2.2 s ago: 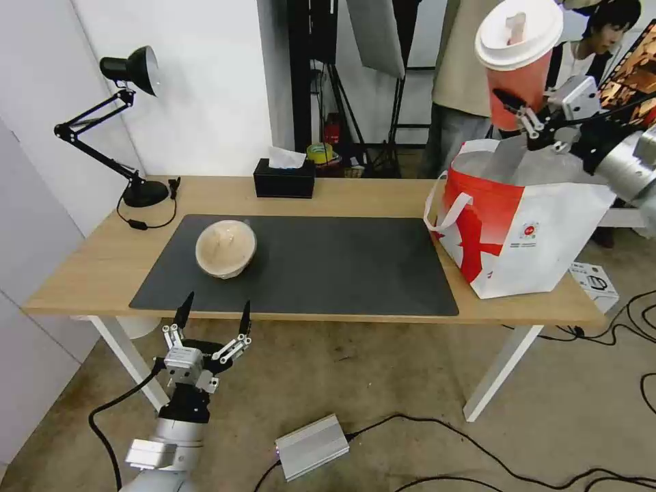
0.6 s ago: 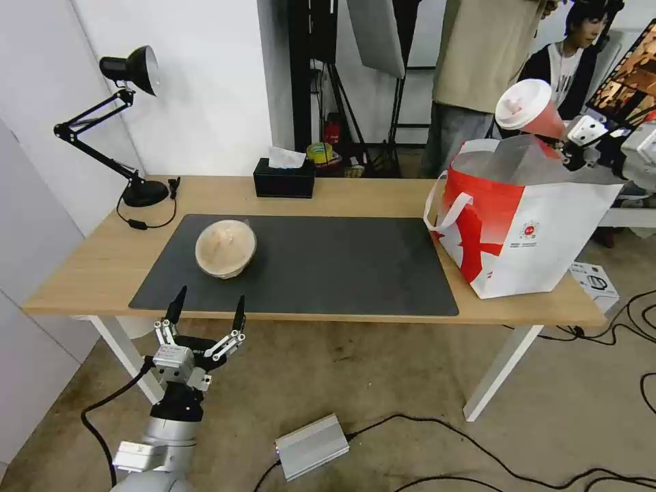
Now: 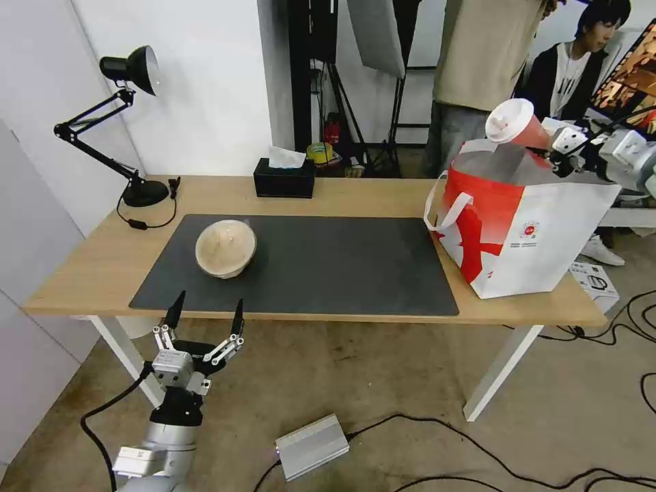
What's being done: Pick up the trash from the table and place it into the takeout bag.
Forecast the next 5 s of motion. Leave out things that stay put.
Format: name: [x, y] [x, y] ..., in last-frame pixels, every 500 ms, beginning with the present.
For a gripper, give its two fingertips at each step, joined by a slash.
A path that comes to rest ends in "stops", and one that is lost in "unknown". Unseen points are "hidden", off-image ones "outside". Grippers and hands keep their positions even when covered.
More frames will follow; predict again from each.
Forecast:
red paper cup with white lid: [521, 131] [523, 134] [516, 138] [509, 141] hidden hidden hidden hidden hidden hidden hidden
robot's right gripper: [533, 144]/[531, 146] [537, 147]/[536, 149] [536, 150]/[535, 152] [529, 153]/[528, 155] [534, 148]/[524, 166] [543, 138]/[521, 178] [546, 132]/[523, 174] [552, 120]/[524, 164] [546, 110]/[507, 154] [529, 110]/[480, 151] [524, 153]/[467, 180]

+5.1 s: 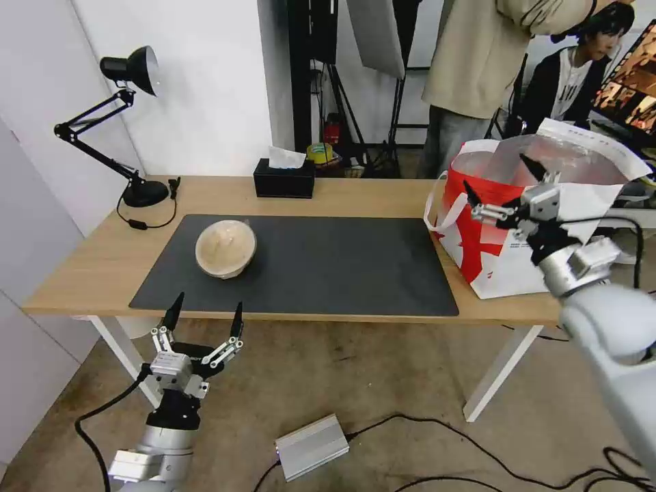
robot's left gripper: [181, 297]/[242, 305] [182, 291]/[243, 300] [182, 290]/[242, 298] [181, 292]/[242, 300] [183, 292]/[242, 301] [184, 294]/[243, 302] [183, 294]/[243, 303] [185, 286]/[244, 297] [193, 264]/[248, 281] [206, 239]/[255, 262] [214, 223]/[257, 253]
robot's right gripper: [522, 161]/[465, 186] [511, 188]/[453, 206] [500, 212]/[442, 228] [497, 242]/[439, 259] [488, 268]/[431, 285] [486, 286]/[430, 305] stops

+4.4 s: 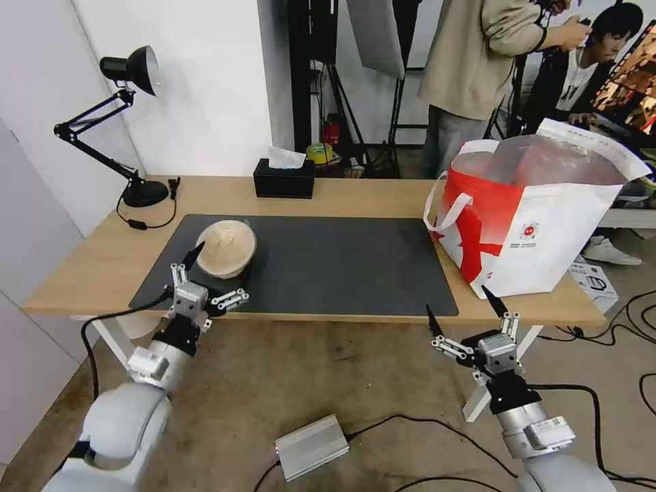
robot's left gripper: [202, 244]/[253, 266] [212, 224]/[256, 252] [218, 223]/[257, 257] [224, 224]/[259, 258] [230, 226]/[263, 260] [229, 231]/[260, 263] [226, 236]/[257, 268] [223, 244]/[252, 275] [223, 245]/[252, 275] [217, 245]/[245, 274] [220, 244]/[245, 270]

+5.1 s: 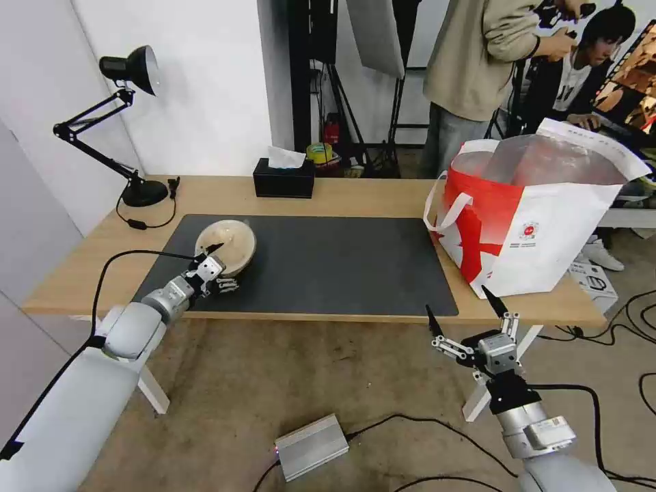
beige paper bowl: [226, 249] [220, 246] [219, 243] [219, 239] [221, 218] [245, 188] [280, 160] [327, 140] [377, 123] [411, 114] [439, 111]
robot's left gripper: [222, 245]/[244, 268] [232, 255]/[238, 262] [235, 259]/[235, 259] [234, 251]/[234, 251] [238, 230]/[238, 230] [261, 195]/[262, 196] [293, 176]/[293, 176] [351, 150]/[352, 151] [399, 133]/[399, 133] [428, 126]/[429, 127] [453, 128]/[453, 128]

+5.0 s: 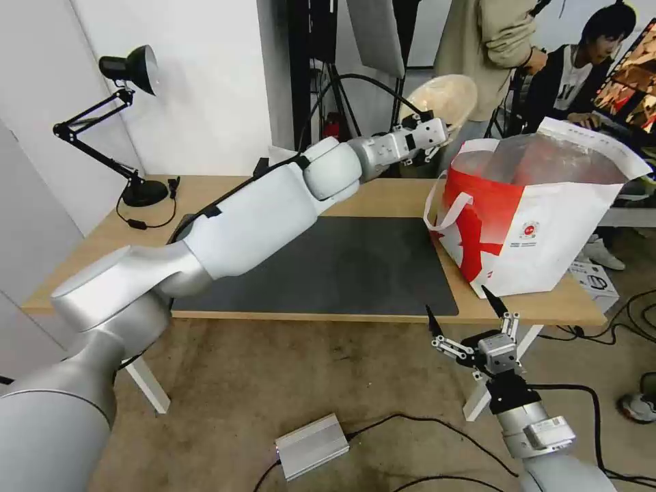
beige paper bowl: [439, 111] [469, 111] [502, 115] [499, 118] [495, 121] [497, 126] [492, 147] [485, 162] hidden hidden hidden
robot's left gripper: [453, 128]/[453, 128] [483, 134]/[483, 135] [510, 139]/[510, 140] [497, 152]/[497, 152] [491, 152]/[491, 152] [492, 154]/[492, 155] [498, 158]/[491, 169] [505, 146]/[481, 183] [506, 143]/[476, 188] [505, 147]/[476, 192] [507, 118]/[479, 167]

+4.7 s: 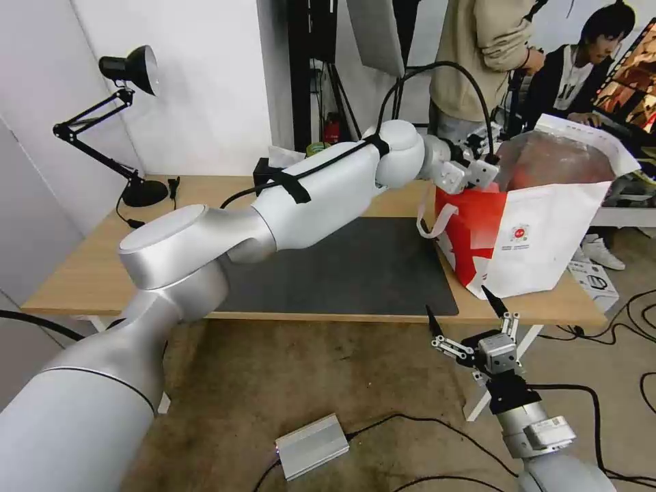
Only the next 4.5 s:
robot's left gripper: [506, 136]/[477, 182] [513, 103]/[486, 155] [516, 79]/[508, 139] [472, 68]/[500, 115] [409, 65]/[452, 96] [359, 67]/[409, 87] [305, 79]/[356, 97] [251, 109]/[304, 127] [239, 162]/[292, 179] [216, 201]/[272, 216]

